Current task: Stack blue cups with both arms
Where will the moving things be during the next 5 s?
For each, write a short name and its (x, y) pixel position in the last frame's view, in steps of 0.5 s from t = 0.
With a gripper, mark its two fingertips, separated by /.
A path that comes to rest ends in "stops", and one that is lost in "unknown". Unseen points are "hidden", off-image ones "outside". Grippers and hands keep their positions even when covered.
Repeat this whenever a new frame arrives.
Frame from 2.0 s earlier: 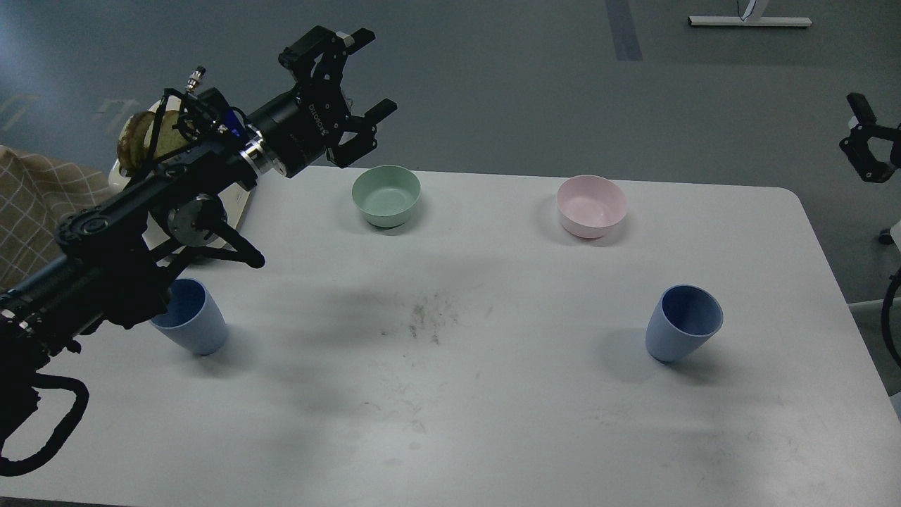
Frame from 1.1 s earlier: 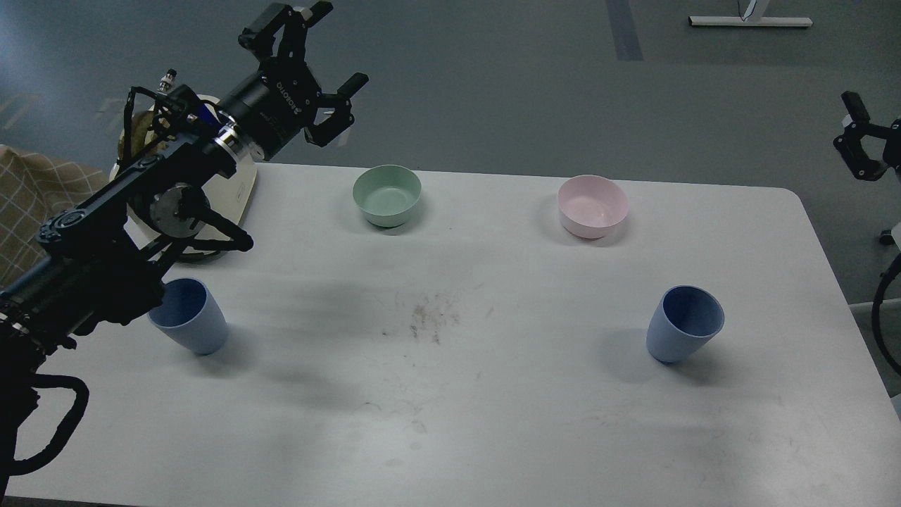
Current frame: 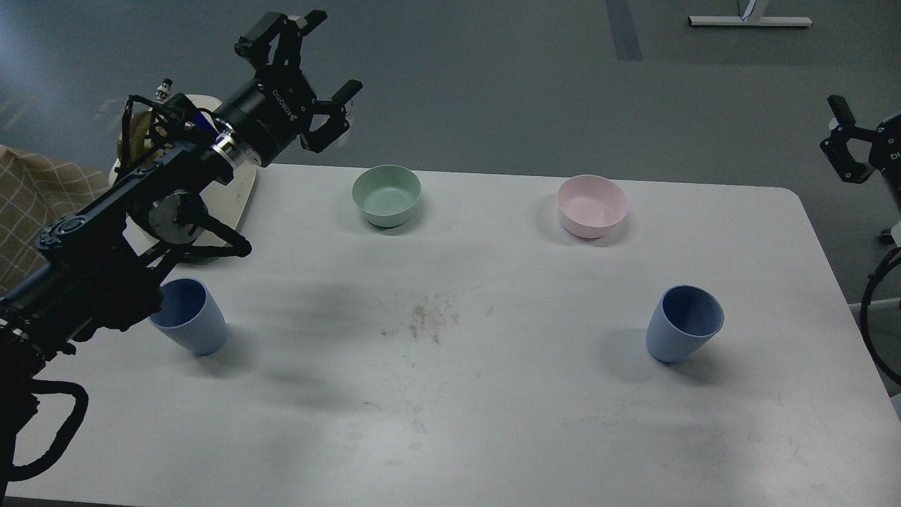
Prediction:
robot's left gripper: (322, 17)/(356, 81) (326, 18)/(360, 82) (328, 21)/(361, 84) (330, 21)/(363, 85) (332, 21)/(364, 85) (347, 28)/(366, 92) (299, 107)/(274, 125) (204, 230)/(163, 224) (186, 274)/(140, 267) (180, 292)/(134, 278) (185, 293)/(151, 283)

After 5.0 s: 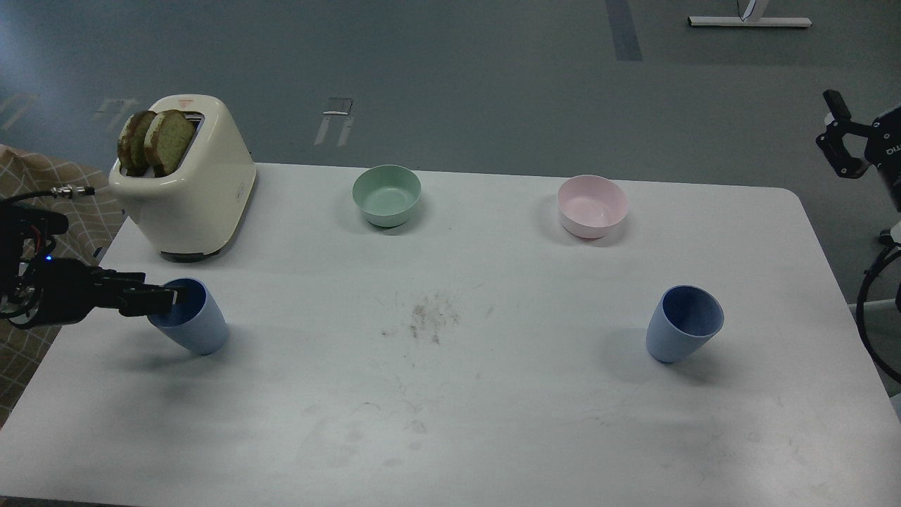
blue cup: (189, 315) (189, 315) (250, 237) (447, 242) (498, 319) (495, 327) (492, 334) stops
robot's left gripper: (184, 293)/(155, 285) (171, 299)/(171, 299) (229, 221)/(229, 221) (434, 215)/(434, 215) (501, 294)/(501, 294) (487, 310)/(487, 310) (491, 327)/(483, 302) (502, 309)/(485, 259) (502, 32)/(461, 35) outside outside/(394, 5)
robot's right gripper: outside/(835, 87) outside/(834, 87) outside/(857, 22) outside outside outside outside outside outside outside (788, 175)/(822, 199)

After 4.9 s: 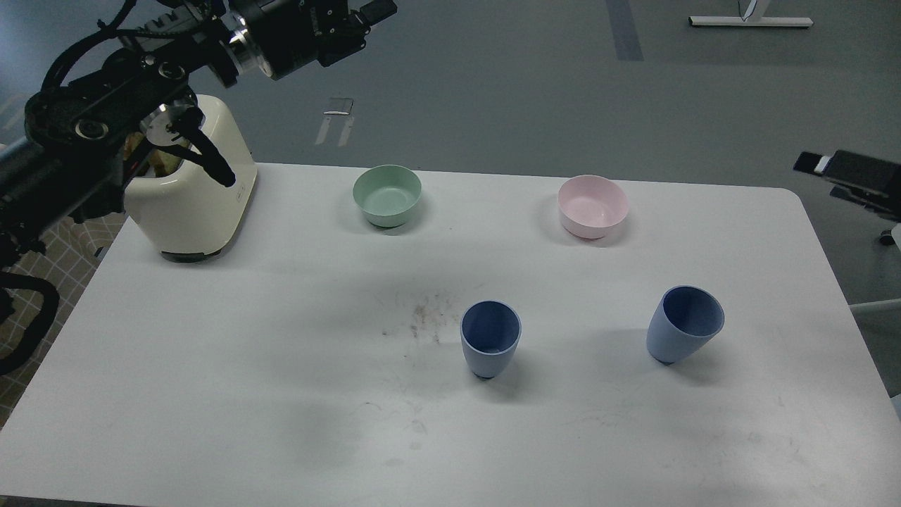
blue cup: (684, 324) (684, 324) (684, 324) (684, 324) (683, 327) (681, 329) (688, 213) (610, 141) (519, 188) (511, 260) (508, 293)
robot's left gripper: outside outside/(412, 20) outside/(412, 33) outside/(412, 33) outside/(410, 26) stops
robot's right gripper: (809, 144)/(839, 174) (731, 274)/(771, 281) (688, 315)/(721, 319) (687, 315)/(718, 318) (678, 305)/(704, 309) (688, 313)/(688, 313) (711, 218)/(711, 218) (608, 102)/(608, 102) (518, 166)/(518, 166) (520, 256)/(520, 256) (513, 285)/(513, 285)

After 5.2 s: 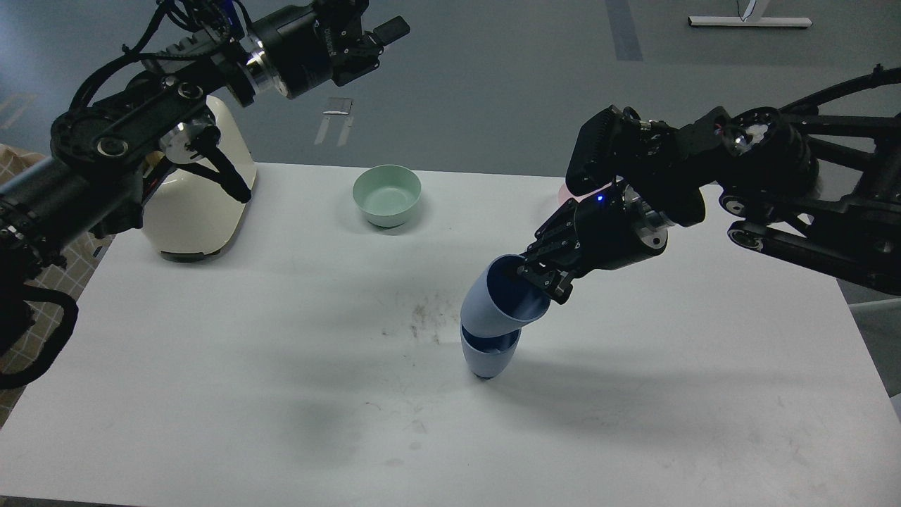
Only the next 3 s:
blue cup: (505, 296) (503, 305) (499, 313) stops
robot's left gripper: outside/(405, 22) outside/(403, 16) outside/(401, 14) outside/(403, 14) outside/(402, 16) outside/(365, 41) outside/(363, 56)
robot's right gripper: (509, 276)/(509, 276) (506, 285)/(506, 285) (506, 292)/(508, 286) (504, 301)/(514, 270) (483, 165)/(518, 118) outside outside/(667, 7)

